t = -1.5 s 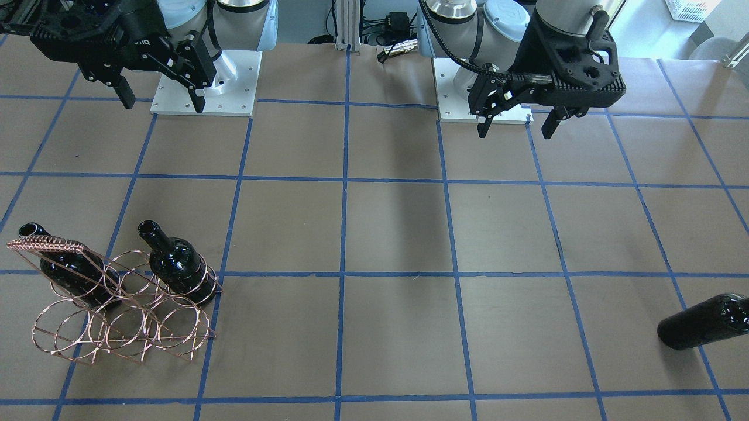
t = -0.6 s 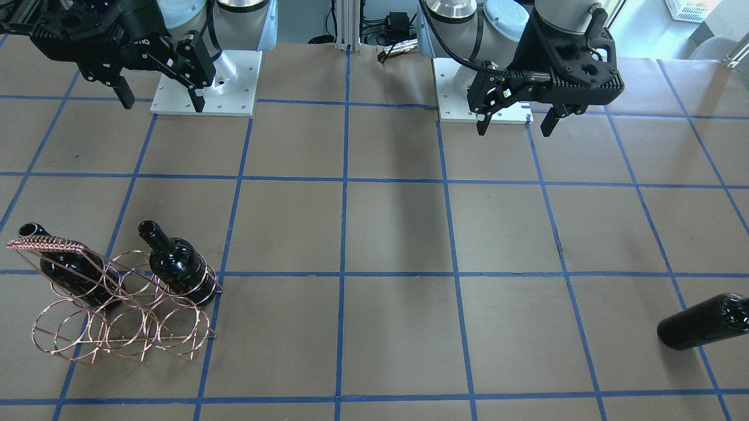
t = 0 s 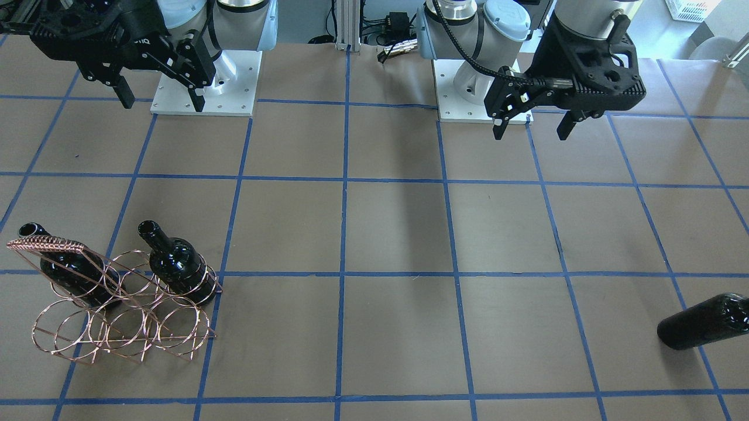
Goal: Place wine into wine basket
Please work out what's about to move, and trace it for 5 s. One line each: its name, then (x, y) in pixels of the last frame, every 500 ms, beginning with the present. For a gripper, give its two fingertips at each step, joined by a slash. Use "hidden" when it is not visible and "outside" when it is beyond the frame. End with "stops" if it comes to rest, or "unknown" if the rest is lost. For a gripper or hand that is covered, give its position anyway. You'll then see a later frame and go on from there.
dark wine bottle: (714, 319) (714, 319) (714, 319) (714, 319) (714, 319) (714, 319) (713, 319) (711, 318) (705, 318) (677, 315) (606, 295)
robot's left gripper: (559, 136)/(500, 136) (672, 159)/(613, 158) outside/(718, 188) outside outside outside/(746, 302) outside/(745, 305) outside/(748, 306) outside/(744, 303) (732, 298)/(714, 298) (648, 289)/(630, 289)

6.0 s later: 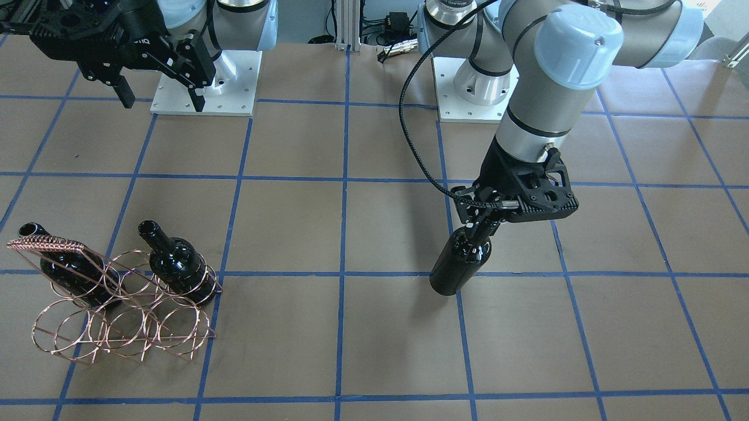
dark wine bottle: (463, 256) (453, 229) (450, 221) (448, 215) (446, 211) (444, 210) stops
robot's left gripper: (484, 228)/(466, 230) (473, 207)/(456, 209) (469, 202)/(453, 203) (468, 195)/(452, 196) (466, 193)/(450, 194) (465, 194)/(449, 195) (469, 190)/(444, 193) (483, 174)/(436, 178) (523, 160)/(471, 165) (629, 167)/(573, 169) (671, 169)/(616, 170)

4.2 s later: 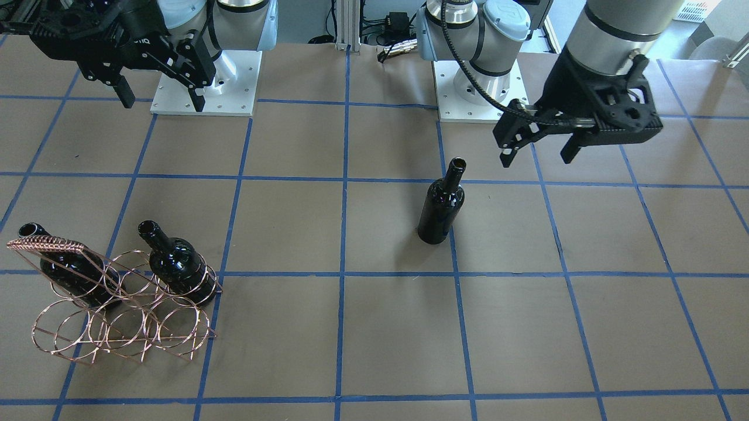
robot's left gripper: (559, 160)/(504, 163) (659, 169)/(603, 170) (670, 169)/(615, 170) (667, 170)/(612, 170) (664, 170)/(609, 170) stops
robot's right gripper: (201, 109)/(136, 105) (204, 109)/(140, 106) (205, 108)/(141, 105) (205, 108)/(140, 104) (207, 107)/(142, 104) (274, 116)/(216, 108) (381, 141)/(327, 127) (427, 168)/(374, 155) (465, 187)/(414, 175) (482, 190)/(433, 181) (480, 187)/(438, 179)

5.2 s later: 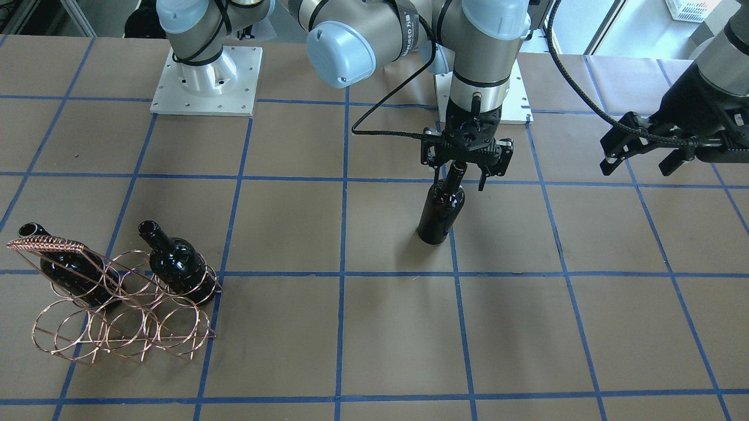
dark wine bottle: (441, 207) (445, 207) (421, 197) (377, 185) (271, 170) (165, 155) (109, 183) (97, 211) (100, 225) (103, 240) (105, 247)
robot's left gripper: (660, 172)/(605, 172) (660, 172)/(606, 172) (660, 172)/(606, 172) (660, 172)/(606, 172) (657, 173)/(603, 172) (623, 169)/(568, 169) (556, 157)/(500, 160) (512, 148)/(455, 151) (502, 148)/(446, 150) (503, 149)/(447, 149) (536, 150)/(475, 145)
robot's right gripper: (477, 187)/(440, 180) (464, 185)/(447, 182) (454, 176)/(437, 174) (399, 156)/(381, 154) (277, 128)/(256, 127) (147, 118)/(123, 120) (94, 148)/(69, 150) (76, 190)/(50, 192) (76, 208)/(51, 211) (76, 216)/(52, 219) (70, 220)/(45, 223)

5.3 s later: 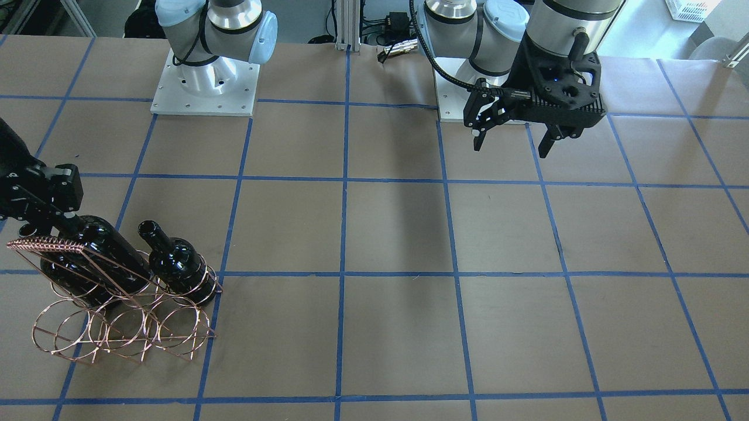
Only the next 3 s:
dark wine bottle: (107, 250) (115, 260) (121, 267) stops
robot's right gripper: (75, 224)/(51, 227) (96, 243)/(74, 246) (103, 261)/(82, 264) (109, 237)/(54, 244) (125, 130)/(58, 133) (195, 108)/(130, 105) (205, 118)/(140, 116)

